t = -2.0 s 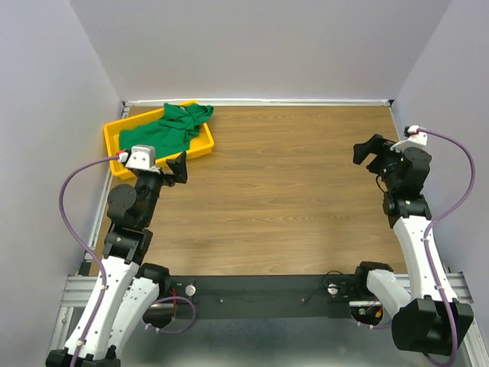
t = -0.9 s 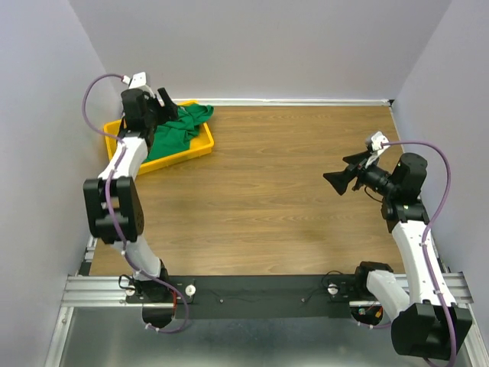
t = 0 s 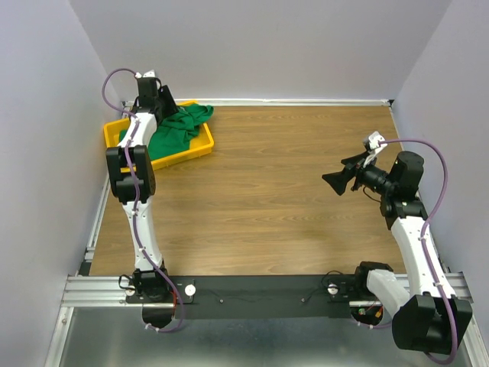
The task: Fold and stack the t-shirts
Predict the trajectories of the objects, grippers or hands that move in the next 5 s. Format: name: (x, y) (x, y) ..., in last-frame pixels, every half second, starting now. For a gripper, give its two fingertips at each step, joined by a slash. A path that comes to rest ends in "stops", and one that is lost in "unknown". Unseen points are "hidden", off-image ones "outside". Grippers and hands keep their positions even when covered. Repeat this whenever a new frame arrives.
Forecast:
green t-shirt: (167, 130) (167, 130) (168, 129) (208, 133) (254, 141) (237, 168) (256, 176) (263, 173) (289, 173) (277, 176) (251, 170)
robot's left gripper: (163, 113)/(175, 108) (160, 112)/(171, 108) (169, 103)/(169, 103) (198, 33)/(198, 33) (226, 54)/(226, 54) (255, 118)/(255, 118) (260, 123)/(260, 123) (256, 124)/(256, 124) (244, 120)/(244, 120) (224, 125)/(224, 125) (187, 98)/(187, 98)
robot's right gripper: (324, 175)/(341, 161) (323, 175)/(341, 161) (323, 175)/(341, 161) (324, 176)/(341, 162) (325, 175)/(343, 160) (310, 193)/(318, 171) (276, 191)/(283, 173) (289, 166)/(289, 166) (352, 97)/(352, 97) (363, 114)/(363, 114) (322, 151)/(322, 151)

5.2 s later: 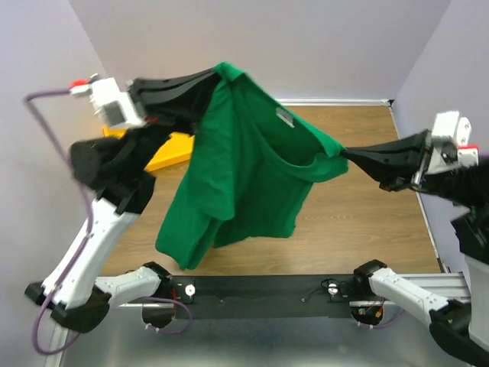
green t-shirt: (241, 168) (294, 214) (306, 222) (306, 222) (306, 222) (306, 222) (306, 222) (306, 219) (306, 208) (306, 203) (306, 203)
robot's left gripper: (221, 65)/(221, 65) (313, 128)/(313, 128) (317, 116)/(332, 119) (200, 98)/(230, 105) (184, 159)/(211, 168) (186, 162)/(211, 170) (186, 162)/(211, 171) (186, 162)/(211, 171) (187, 162)/(212, 171) (189, 162)/(214, 171) (191, 163)/(216, 172)
robot's right gripper: (341, 146)/(341, 146) (355, 198)/(355, 198) (376, 198)/(389, 194) (319, 203)/(329, 191) (298, 201)/(305, 193) (301, 201)/(308, 194) (306, 196)/(307, 195) (306, 181)/(306, 181) (332, 104)/(350, 107) (319, 170)/(332, 155) (316, 199)/(324, 186)

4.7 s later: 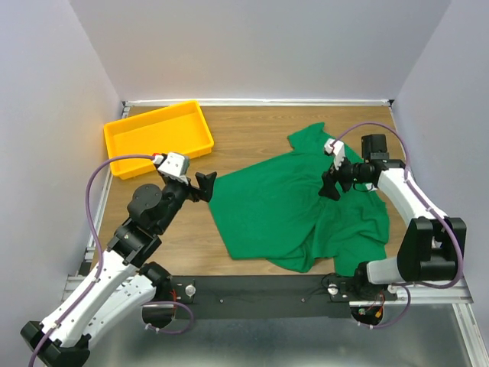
green t-shirt: (306, 203) (306, 203) (306, 203) (306, 203) (306, 203) (306, 203) (306, 203) (321, 184) (326, 180) stops
robot's left gripper: (190, 163)/(215, 172) (193, 164)/(217, 173) (177, 162)/(203, 168) (178, 162)/(204, 168) (181, 162)/(207, 169) (182, 162)/(208, 169) (183, 162)/(208, 169) (186, 163)/(211, 169) (216, 173)/(235, 177) (216, 179)/(235, 180) (184, 167)/(209, 171)
robot's right gripper: (319, 193)/(328, 177) (304, 214)/(307, 198) (274, 225)/(273, 208) (321, 161)/(333, 153) (342, 148)/(354, 146) (340, 144)/(351, 144) (343, 149)/(343, 149) (363, 129)/(363, 129) (358, 142)/(376, 142) (306, 199)/(312, 179) (292, 239)/(292, 230)

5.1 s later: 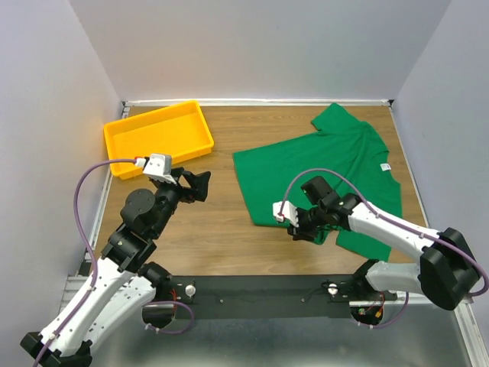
green t-shirt: (326, 180) (326, 180) (323, 182) (316, 189) (310, 197) (307, 203) (307, 203) (307, 203) (310, 200) (321, 191) (327, 187)
robot's left gripper: (185, 168)/(209, 171) (183, 169)/(208, 173) (183, 169)/(207, 173) (183, 169)/(207, 173) (184, 169)/(208, 173) (193, 171)/(217, 174) (204, 194)/(224, 191) (210, 194)/(230, 188) (218, 188)/(237, 184) (225, 151)/(246, 151) (231, 147)/(245, 148)
robot's right gripper: (293, 239)/(293, 230) (297, 238)/(298, 230) (296, 234)/(296, 234) (284, 245)/(284, 245) (283, 265)/(283, 265) (285, 261)/(281, 254) (330, 161)/(341, 155) (343, 142)/(355, 140) (351, 144)/(351, 144) (373, 127)/(376, 127) (363, 140)/(382, 138)

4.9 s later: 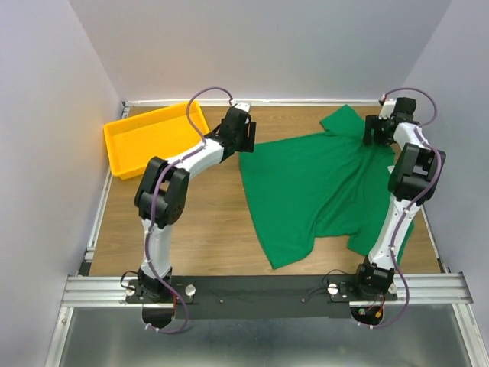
yellow plastic bin: (158, 139) (158, 139) (158, 139) (158, 139) (157, 138) (149, 144) (142, 149) (135, 148) stops
robot's left gripper: (233, 142)/(249, 144) (227, 151)/(241, 153) (201, 134)/(218, 145) (185, 139)/(196, 150) (187, 144)/(195, 152) (193, 145)/(193, 145) (181, 130)/(181, 130) (161, 117)/(174, 118) (205, 96)/(224, 98) (232, 170)/(241, 170) (243, 162)/(243, 162)
robot's right gripper: (363, 141)/(381, 141) (354, 149)/(372, 144) (305, 202)/(308, 179) (300, 208)/(299, 182) (300, 209)/(300, 184) (301, 209)/(300, 184) (301, 210)/(300, 185) (301, 211)/(301, 186) (320, 181)/(336, 166) (337, 170)/(356, 165) (340, 170)/(360, 165)

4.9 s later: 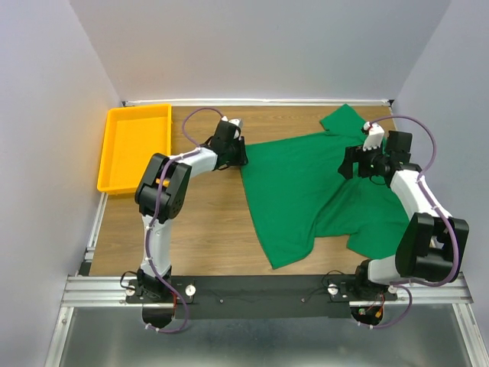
green t-shirt: (327, 187) (300, 181) (285, 179) (279, 178) (279, 178) (277, 193) (276, 208) (276, 208) (279, 207) (295, 205) (301, 203)
robot's left gripper: (242, 161)/(247, 161) (216, 156)/(216, 156) (202, 131)/(210, 131) (168, 131)/(193, 133) (165, 144)/(191, 147) (165, 144)/(191, 147) (166, 144)/(191, 147) (165, 144)/(190, 146) (166, 144)/(191, 146) (171, 143)/(195, 147) (206, 139)/(220, 141)
robot's right gripper: (339, 170)/(359, 165) (342, 169)/(362, 165) (318, 194)/(327, 175) (273, 244)/(268, 222) (266, 233)/(266, 232) (265, 270)/(264, 268) (287, 189)/(297, 170) (337, 165)/(352, 165) (347, 167)/(347, 167) (382, 183)/(382, 183) (371, 172)/(389, 171)

